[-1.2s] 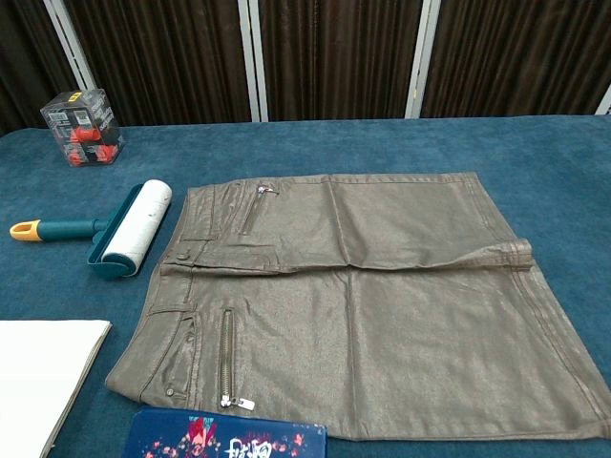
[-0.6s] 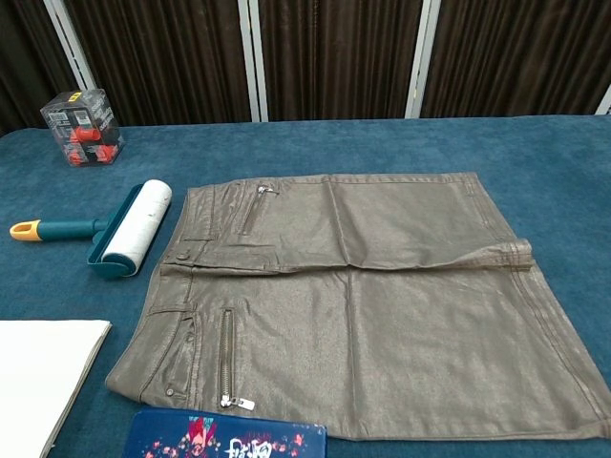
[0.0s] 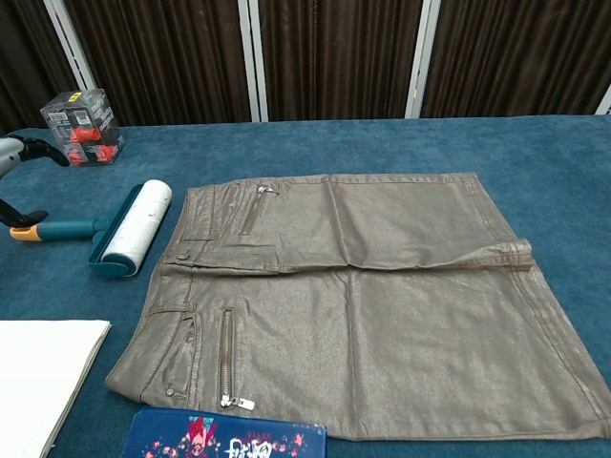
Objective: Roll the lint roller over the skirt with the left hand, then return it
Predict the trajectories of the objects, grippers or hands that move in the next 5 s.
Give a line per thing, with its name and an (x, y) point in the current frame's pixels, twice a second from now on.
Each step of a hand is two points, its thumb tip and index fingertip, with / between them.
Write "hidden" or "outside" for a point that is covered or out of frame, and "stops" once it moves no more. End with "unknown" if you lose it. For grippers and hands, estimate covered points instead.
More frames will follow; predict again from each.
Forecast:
teal lint roller: (109, 229) (109, 229) (109, 229) (109, 228) (117, 205) (153, 195) (197, 210) (235, 229) (331, 265) (312, 258) (194, 223)
left robot hand: (47, 214)/(68, 164) (71, 234)/(90, 198) (85, 241)/(104, 209) (90, 238)/(104, 215) (95, 212)/(106, 193) (126, 195)/(140, 178) (168, 203)/(184, 190) (207, 220)/(223, 208) (302, 251)/(321, 240) (283, 245)/(304, 235) (168, 215)/(185, 203)

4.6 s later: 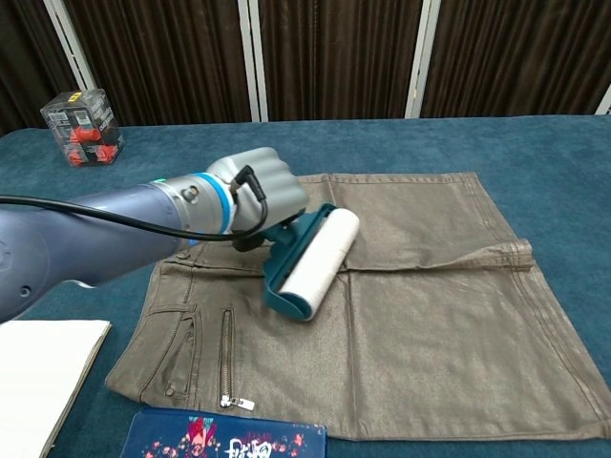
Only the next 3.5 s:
teal lint roller: (292, 251) (170, 216) (237, 232) (292, 249) (255, 239) (166, 223) (109, 223) (98, 230)
left robot hand: (263, 239)/(284, 228) (144, 209)/(160, 197) (210, 223)/(228, 212) (262, 242)/(284, 231) (225, 234)/(248, 223) (139, 219)/(159, 206) (71, 220)/(105, 180) (44, 230)/(101, 152)

